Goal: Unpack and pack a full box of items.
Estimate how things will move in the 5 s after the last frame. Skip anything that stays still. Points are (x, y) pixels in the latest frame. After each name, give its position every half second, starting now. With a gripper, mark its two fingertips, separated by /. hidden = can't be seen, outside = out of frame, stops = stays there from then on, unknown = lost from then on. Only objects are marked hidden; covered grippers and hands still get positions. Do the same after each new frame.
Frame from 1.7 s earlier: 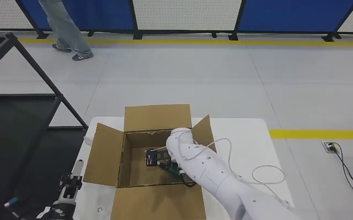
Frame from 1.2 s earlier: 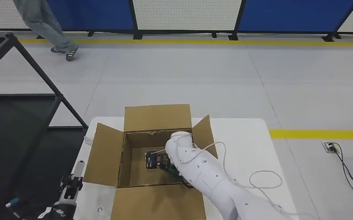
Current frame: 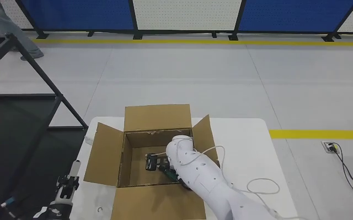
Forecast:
silver metal socket: hidden hidden hidden hidden (146, 138) (162, 128) (188, 110) (211, 121) (233, 140) (246, 153) (246, 160)
left gripper: (78, 161)/(77, 177) (85, 158)/(83, 174) (90, 156)/(88, 172) (91, 155)/(88, 171) (90, 155)/(87, 171) (94, 155)/(90, 171) (102, 156)/(97, 172) (103, 154)/(98, 171) stops
right gripper: (160, 166)/(162, 158) (155, 159)/(158, 151) (149, 150)/(152, 142) (145, 143)/(147, 134) (144, 143)/(146, 133) (158, 133)/(163, 123) (182, 117)/(190, 105) (204, 128)/(213, 116) (226, 145)/(236, 135) (240, 158)/(249, 149) (240, 164)/(248, 156)

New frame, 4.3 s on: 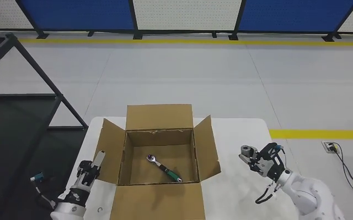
silver metal socket: (246, 151) (246, 157) (246, 164) (245, 166) (244, 166) (242, 167) (240, 169) (238, 172) (236, 174) stops
right gripper: (239, 156)/(249, 147) (240, 162)/(248, 153) (240, 168)/(248, 160) (240, 169)/(248, 161) (239, 168)/(249, 161) (238, 167)/(250, 162) (237, 168)/(249, 162) (235, 169)/(247, 163) stops

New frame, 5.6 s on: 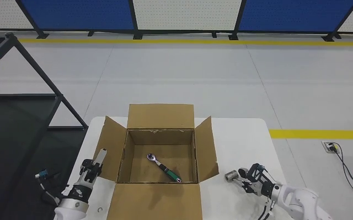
silver metal socket: (232, 176) (229, 172) (227, 168) (225, 166) (224, 164) stops
left gripper: (104, 150)/(100, 166) (103, 150)/(99, 166) (103, 150)/(98, 166) (103, 149)/(98, 165) (102, 148)/(98, 164) (95, 146)/(92, 163) (92, 146)/(89, 163) (70, 149)/(70, 166) (73, 150)/(73, 166) (68, 151)/(68, 167) (54, 156)/(56, 173)
right gripper: (232, 179)/(240, 170) (234, 177)/(242, 168) (234, 177)/(242, 168) (234, 175)/(243, 166) (234, 177)/(248, 160) (234, 175)/(252, 157) (231, 166)/(252, 143) (216, 151)/(239, 118) (208, 150)/(230, 116) (178, 145)/(192, 106) (152, 143)/(164, 108)

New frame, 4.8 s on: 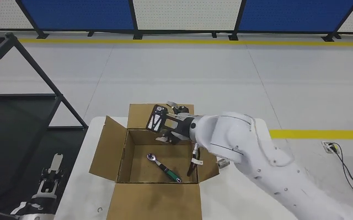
left gripper: (58, 155)/(60, 171) (47, 158)/(51, 175) (54, 160)/(57, 176) (60, 162)/(63, 176) (65, 163)/(66, 177) (62, 165)/(63, 179) (61, 165)/(62, 180) (58, 165)/(60, 181) (57, 166)/(59, 181) (66, 163)/(67, 178) (75, 160)/(75, 174)
right gripper: (156, 139)/(167, 103) (147, 148)/(160, 116) (149, 155)/(164, 128) (152, 162)/(167, 140) (154, 168)/(171, 150) (157, 172)/(171, 156) (158, 174)/(171, 160) (160, 172)/(169, 164) (162, 170)/(166, 166) (161, 168)/(165, 164) (159, 165)/(163, 162)

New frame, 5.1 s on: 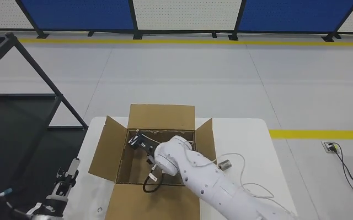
silver metal socket: (224, 166) (226, 167) (227, 169) (228, 171) (230, 174) (233, 178) (236, 183) (235, 182) (231, 175) (228, 170) (224, 165)
green-handled ratchet wrench: (162, 165) (168, 161) (173, 155) (222, 134) (261, 174) (243, 209) (247, 213) (246, 210) (244, 203) (242, 197) (240, 191)
left gripper: (77, 159)/(76, 174) (80, 159)/(79, 174) (84, 161)/(82, 175) (94, 161)/(90, 177) (101, 160)/(95, 177) (102, 160)/(97, 176) (98, 161)/(94, 177) (97, 160)/(93, 177) (95, 160)/(91, 176) (93, 159)/(89, 175) (92, 158)/(88, 174)
right gripper: (159, 165)/(163, 162) (163, 160)/(168, 157) (167, 153)/(172, 150) (217, 135)/(224, 130) (256, 173)/(263, 169) (239, 211)/(245, 205) (243, 213)/(249, 209) (243, 211)/(249, 207) (242, 203)/(248, 201) (239, 197)/(245, 195) (237, 190)/(243, 189)

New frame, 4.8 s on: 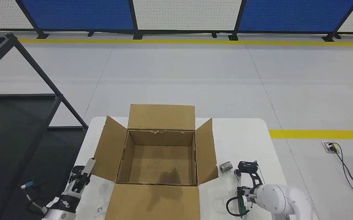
silver metal socket: (226, 167) (223, 163) (222, 160) (220, 158) (220, 157) hidden hidden hidden hidden hidden (226, 167)
left gripper: (93, 158)/(89, 174) (92, 158)/(88, 174) (93, 157)/(88, 173) (91, 156)/(87, 172) (87, 157)/(84, 173) (84, 159)/(82, 175) (85, 160)/(83, 176) (87, 162)/(84, 178) stops
right gripper: (238, 193)/(244, 191) (236, 189)/(245, 187) (234, 180)/(249, 177) (223, 167)/(246, 160) (207, 161)/(235, 149) (202, 159)/(222, 148) (200, 157)/(215, 149) (192, 159)/(212, 149) (188, 161)/(214, 149) (205, 165)/(234, 154) (225, 173)/(254, 165)

